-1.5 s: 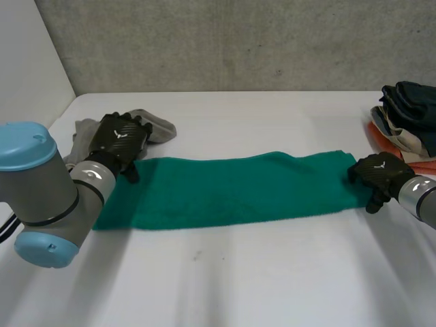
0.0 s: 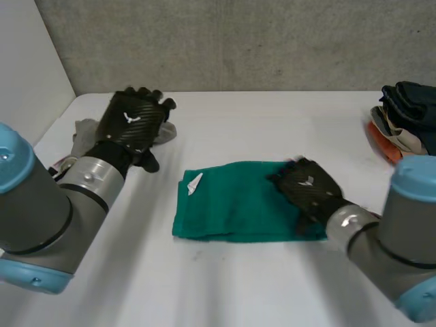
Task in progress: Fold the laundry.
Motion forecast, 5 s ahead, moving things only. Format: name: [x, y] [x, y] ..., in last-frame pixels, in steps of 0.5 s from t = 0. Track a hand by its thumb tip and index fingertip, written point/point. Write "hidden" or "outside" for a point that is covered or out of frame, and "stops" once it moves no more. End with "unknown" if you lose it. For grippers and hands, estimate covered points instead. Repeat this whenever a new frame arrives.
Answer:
green towel: [249, 202] [239, 204] [229, 206] [227, 207] [225, 208] [223, 205] [220, 197] [250, 143] [410, 17] [422, 94] [422, 101]
left robot hand: [154, 168]/[172, 104] [173, 165]/[190, 100] [191, 161]/[207, 97] [212, 171]/[242, 106] [232, 180]/[277, 115] [240, 185]/[290, 121] [236, 187]/[287, 122] [232, 166]/[281, 98] [233, 143]/[279, 65] [240, 166]/[287, 92] [264, 136]/[324, 39]
right robot hand: [300, 230]/[269, 178] [279, 212]/[253, 154] [258, 193]/[238, 129] [252, 215]/[227, 156] [245, 237]/[216, 183] [239, 234]/[216, 193] [237, 219]/[214, 183] [270, 150]/[255, 121] outside outside outside

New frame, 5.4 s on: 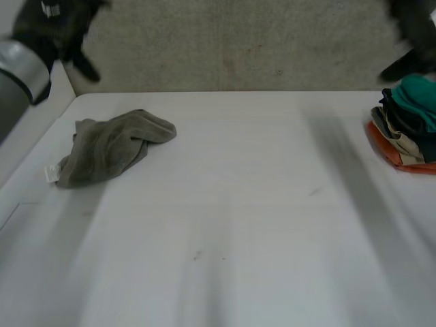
grey towel: [112, 146] [128, 155] [171, 178] [214, 201] [230, 163] [224, 77] [230, 169] [225, 178] [226, 181] [235, 181] [235, 183]
left robot hand: [95, 78]/[109, 3] [118, 164]/[137, 120] [138, 178]/[156, 130] [159, 192]/[176, 140] [165, 170]/[180, 125] [158, 122]/[171, 90] [160, 200]/[173, 171] [157, 203]/[172, 173] [153, 194]/[169, 165] [146, 180]/[164, 152] [138, 177]/[157, 145]
right robot hand: [384, 77]/[392, 10] [325, 190]/[298, 129] [328, 196]/[301, 138] [330, 202]/[303, 146] [325, 174]/[300, 127] [313, 118]/[294, 86] [302, 192]/[282, 166] [305, 210]/[283, 184] [308, 214]/[285, 181] [332, 204]/[318, 167] [344, 225]/[324, 194]

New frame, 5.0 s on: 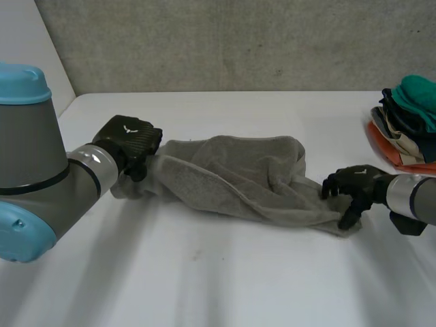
grey towel: [235, 183] [230, 182] [234, 131] [246, 149] [238, 50] [238, 146] [240, 201] [240, 189] [242, 182] [247, 182] [251, 182]
left robot hand: [138, 177]/[157, 144] [138, 156]/[154, 131] [100, 104]/[110, 76] [101, 103]/[110, 78] [93, 57]/[99, 33] [87, 203]/[110, 170] [99, 248]/[126, 206] [122, 189]/[142, 141] [136, 157]/[152, 103] [138, 165]/[155, 106] [140, 173]/[158, 108]
right robot hand: [344, 225]/[324, 196] [347, 249]/[325, 213] [405, 127]/[393, 99] [391, 109]/[376, 89] [396, 34]/[389, 19] [395, 173]/[368, 150] [379, 219]/[347, 185] [355, 166]/[333, 119] [329, 140]/[311, 88] [300, 153]/[275, 110] [271, 166]/[239, 133]

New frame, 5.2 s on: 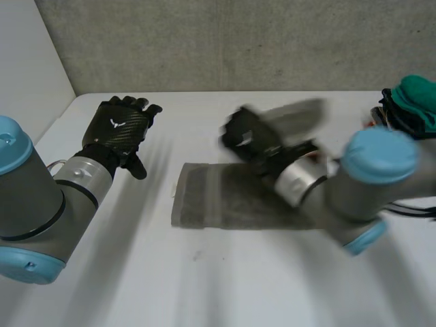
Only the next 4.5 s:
grey towel: [253, 183] [240, 190] [227, 197] [217, 202] [217, 201] [215, 202] [211, 197] [228, 178] [337, 122] [424, 76]
left robot hand: [141, 176]/[159, 109] [145, 168]/[162, 100] [150, 160]/[164, 91] [170, 167]/[182, 99] [189, 200]/[205, 139] [212, 187]/[249, 118] [233, 177]/[282, 105] [230, 175]/[277, 108] [221, 156]/[266, 83] [214, 140]/[258, 64]
right robot hand: [259, 172]/[225, 142] [247, 183]/[213, 143] [236, 195]/[201, 145] [232, 201]/[203, 143] [255, 198]/[233, 141] [244, 227]/[215, 172] [229, 233]/[201, 188] [225, 217]/[202, 185] outside outside

